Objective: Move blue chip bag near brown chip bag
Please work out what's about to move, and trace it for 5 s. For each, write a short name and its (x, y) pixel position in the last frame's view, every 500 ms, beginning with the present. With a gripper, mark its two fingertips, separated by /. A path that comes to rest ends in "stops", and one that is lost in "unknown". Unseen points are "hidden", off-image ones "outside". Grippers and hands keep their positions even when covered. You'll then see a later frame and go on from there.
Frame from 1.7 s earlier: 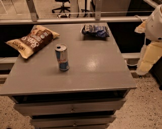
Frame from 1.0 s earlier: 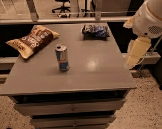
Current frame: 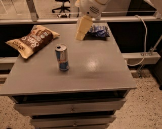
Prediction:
blue chip bag: (95, 31) (95, 31) (95, 31) (95, 31) (95, 31) (95, 31) (95, 31) (95, 31) (93, 30) (90, 28) (87, 25)
robot gripper: (78, 40)/(75, 5) (73, 37)/(71, 2) (68, 35)/(67, 0) (64, 32)/(64, 0) (72, 35)/(73, 3) (80, 39)/(84, 9) (83, 42)/(89, 16) (84, 42)/(91, 23) (84, 35)/(88, 24) (83, 28)/(85, 21) (82, 20)/(83, 17)

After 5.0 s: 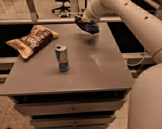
blue chip bag: (87, 25) (84, 23) (81, 20) (75, 19) (69, 23) (68, 29) (67, 34) (64, 38) (58, 41) (52, 42) (52, 44)
robot gripper: (82, 20)/(83, 17) (79, 18)/(79, 15) (75, 16)/(75, 12) (69, 15)/(69, 11) (64, 20)/(62, 16) (64, 26)/(62, 23) (64, 33)/(61, 29) (62, 38)/(58, 36) (56, 41)/(53, 38) (53, 44)/(46, 35) (54, 53)/(35, 24)

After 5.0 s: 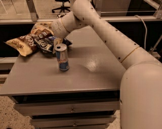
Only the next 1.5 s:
blue chip bag: (52, 44) (56, 42) (58, 41) (59, 41)
robot gripper: (54, 53)/(35, 24) (60, 49)/(42, 18) (70, 43)/(57, 11) (82, 37)/(75, 3)

